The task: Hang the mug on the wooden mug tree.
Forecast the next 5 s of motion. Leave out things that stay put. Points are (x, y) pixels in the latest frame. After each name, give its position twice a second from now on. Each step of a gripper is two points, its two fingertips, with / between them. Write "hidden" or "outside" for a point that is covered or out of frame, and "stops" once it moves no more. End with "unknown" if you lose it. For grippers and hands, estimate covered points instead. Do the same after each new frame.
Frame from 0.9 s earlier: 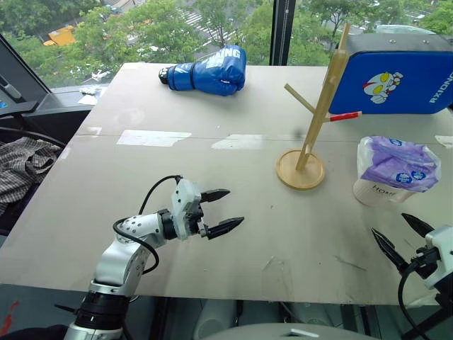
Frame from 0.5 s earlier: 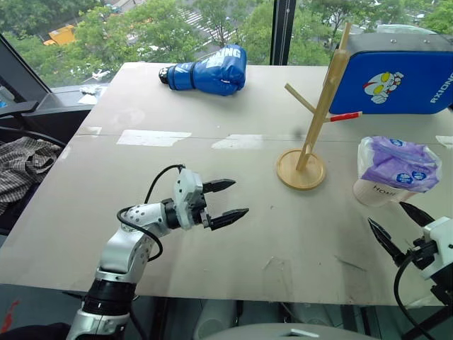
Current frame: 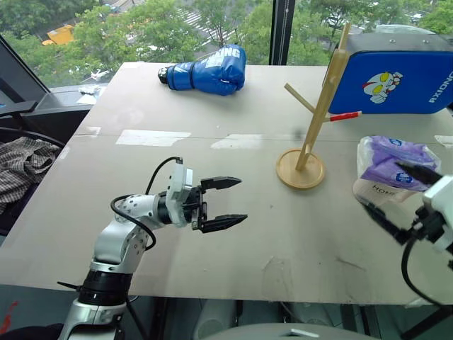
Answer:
purple tissue pack: (398, 164) (397, 161) (399, 149) hidden (452, 188) (449, 186) (448, 184) (449, 184) hidden (448, 186) (447, 186)
pale pink HOME mug: (384, 181) (384, 181) (384, 181) (384, 181) (384, 181) (382, 179) (379, 177) (381, 179) (375, 159) (371, 134) (339, 135)
left gripper: (241, 181)/(248, 216) (242, 185)/(251, 221) (239, 186)/(250, 223) (244, 182)/(254, 220) (248, 181)/(255, 221) (246, 183)/(251, 222) (246, 183)/(250, 222) (246, 182)/(252, 222) (237, 174)/(247, 210) (227, 167)/(239, 203) (218, 170)/(232, 205)
right gripper: (395, 162)/(356, 198) (383, 155)/(360, 181) (384, 147)/(371, 162) outside (447, 178)/(435, 196) (446, 186)/(415, 188) (434, 191)/(398, 194) (409, 189)/(394, 192) (402, 163)/(394, 169) (401, 125)/(395, 135) (356, 117)/(354, 128)

